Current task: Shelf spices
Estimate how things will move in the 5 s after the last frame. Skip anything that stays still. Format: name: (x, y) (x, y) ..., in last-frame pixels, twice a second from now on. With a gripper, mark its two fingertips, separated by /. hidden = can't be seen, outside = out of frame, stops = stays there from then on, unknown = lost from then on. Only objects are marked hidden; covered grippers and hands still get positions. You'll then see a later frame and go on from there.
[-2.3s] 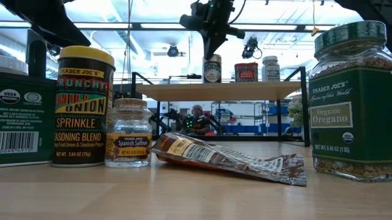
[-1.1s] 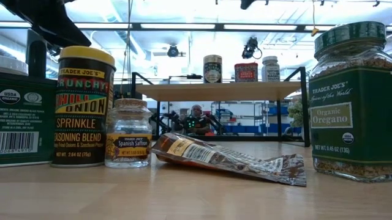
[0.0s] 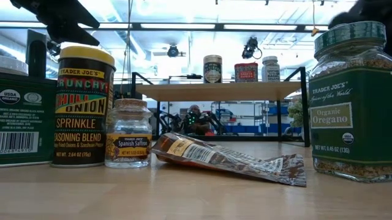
robot's left gripper: (99, 44)/(100, 27) (99, 44)/(99, 28) (100, 44)/(101, 28) (100, 44)/(101, 28) (100, 44)/(101, 28) (100, 44)/(101, 28) (101, 43)/(102, 27) (108, 49)/(108, 35) (108, 40)/(98, 13) (84, 57)/(77, 43) (53, 64)/(53, 64)
robot's right gripper: (348, 95)/(348, 95) (340, 107)/(340, 107) (314, 103)/(314, 103) (306, 104)/(306, 104) (301, 103)/(301, 103) (299, 102)/(299, 102) (300, 98)/(300, 98) (309, 95)/(309, 95) (320, 118)/(320, 118) (325, 132)/(325, 132) (322, 128)/(322, 128)

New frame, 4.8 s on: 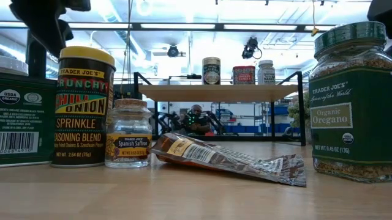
green oregano jar: (355, 103) (355, 103) (355, 103) (355, 103) (355, 103) (355, 103) (348, 104) (314, 109) (303, 111) stops
robot's left gripper: (67, 63)/(63, 57) (60, 64)/(59, 64) (70, 63)/(70, 62) (73, 62)/(73, 62) (79, 59)/(79, 59) (80, 58)/(80, 58) (81, 58)/(80, 58) (84, 55)/(84, 55) (86, 55)/(85, 54) (92, 51)/(92, 50) (94, 49)/(93, 49)
robot's right gripper: (323, 130)/(324, 130) (324, 130)/(324, 130) (330, 133)/(331, 134) (358, 122)/(355, 135) (384, 113)/(383, 115) outside outside (322, 120)/(322, 120) outside outside (341, 91)/(347, 112)

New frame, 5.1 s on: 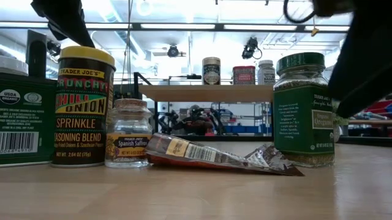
green oregano jar: (303, 111) (303, 111) (304, 110) (296, 95) (233, 26) (222, 38) (209, 50) (203, 57) (213, 62) (214, 66) (211, 67)
robot's right gripper: (327, 101)/(339, 118) (291, 112)/(317, 125) (285, 112)/(307, 122) (278, 100)/(295, 108) (220, 31)/(235, 40) (207, 49)/(220, 55) (196, 57)/(209, 63) (205, 58)/(218, 62) (208, 62)/(222, 65) (206, 64)/(221, 67) (201, 62)/(216, 67)

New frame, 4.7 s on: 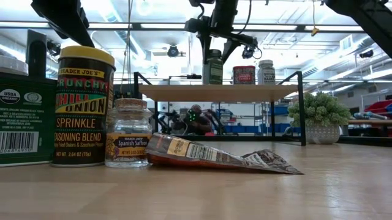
robot's right gripper: (205, 64)/(220, 67) (201, 62)/(216, 66) (201, 62)/(216, 66) (204, 63)/(219, 67) (204, 63)/(220, 67) (201, 62)/(223, 67) (206, 36)/(227, 43) (217, 38)/(239, 40) (212, 64)/(237, 65) (232, 65)/(257, 60) (250, 78)/(280, 76)

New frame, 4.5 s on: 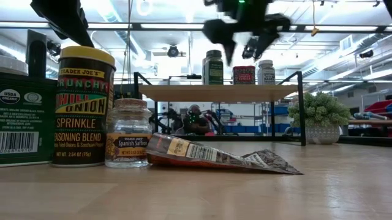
robot's right gripper: (232, 65)/(257, 60) (250, 78)/(280, 76) (248, 89)/(280, 91) (258, 52)/(260, 52) (234, 62)/(234, 62) (226, 65)/(226, 65) (224, 65)/(224, 65) (227, 68)/(227, 68) (223, 65)/(223, 65) (222, 65)/(222, 65) (232, 60)/(232, 60)

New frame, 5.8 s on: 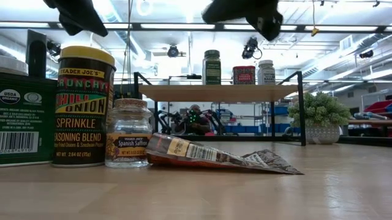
robot's left gripper: (107, 34)/(107, 34) (108, 33)/(108, 33) (114, 33)/(114, 30) (119, 61)/(114, 54) (128, 53)/(123, 39) (139, 41)/(136, 23) (143, 36)/(141, 16) (143, 41)/(140, 11) (136, 41)/(129, 4) (123, 43)/outside (121, 22)/outside
robot's right gripper: (206, 24)/(206, 24) (191, 20)/(192, 24) (197, 23)/(199, 28) (201, 18)/(202, 24) (201, 18)/(202, 24) (201, 16)/(203, 22) (202, 16)/(203, 22) (202, 15)/(203, 21) (204, 12)/(205, 19) (211, 2)/(212, 10) (211, 2)/(212, 10)

